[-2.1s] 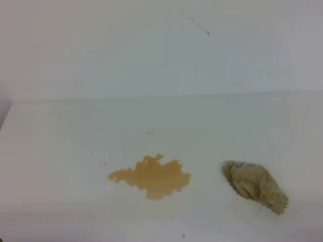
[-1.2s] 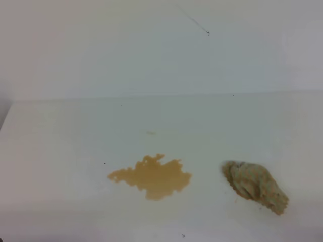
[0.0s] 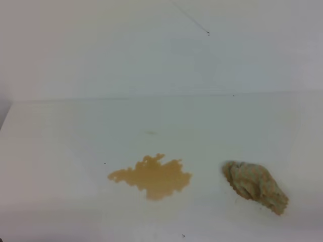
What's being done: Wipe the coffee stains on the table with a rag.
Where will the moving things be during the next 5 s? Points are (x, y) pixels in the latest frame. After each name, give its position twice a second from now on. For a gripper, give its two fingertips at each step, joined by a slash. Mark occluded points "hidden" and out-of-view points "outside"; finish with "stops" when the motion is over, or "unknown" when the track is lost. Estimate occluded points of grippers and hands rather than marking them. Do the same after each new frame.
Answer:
patterned rag: (255, 185) (255, 185) (255, 185) (255, 185) (255, 185) (255, 185) (255, 185) (254, 185) (227, 161) (195, 164) (172, 173)
black robot gripper: outside outside outside outside outside outside (247, 168)/(251, 147) (240, 181)/(243, 163) (214, 155)/(213, 147) (176, 164)/(174, 158) (148, 176)/(146, 169)

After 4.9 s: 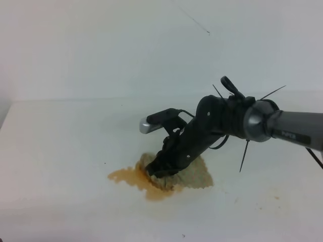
patterned rag: (174, 172) (164, 176) (127, 174) (128, 184) (128, 185) (130, 184) (140, 179) (148, 187) (154, 197) (138, 204) (122, 182)
black robot gripper: (150, 175)/(148, 168) (140, 179)/(137, 171) (115, 166)/(113, 157) (122, 177)/(118, 166) (117, 180)/(114, 165) (117, 193)/(117, 175) (129, 185)/(130, 174) (140, 189)/(138, 179) (149, 197)/(144, 186) (132, 203)/(127, 193) (112, 183)/(110, 175)

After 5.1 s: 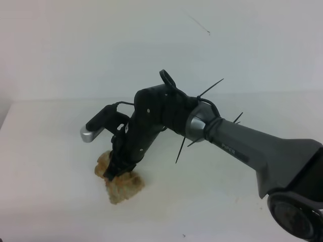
patterned rag: (119, 177) (146, 163) (174, 134) (208, 139) (220, 154) (217, 157) (216, 159) (215, 160) stops
black robot gripper: (107, 179)/(107, 172) (132, 164)/(131, 157) (161, 134)/(160, 127) (196, 141)/(194, 135) (211, 152)/(212, 138) outside outside outside outside outside outside

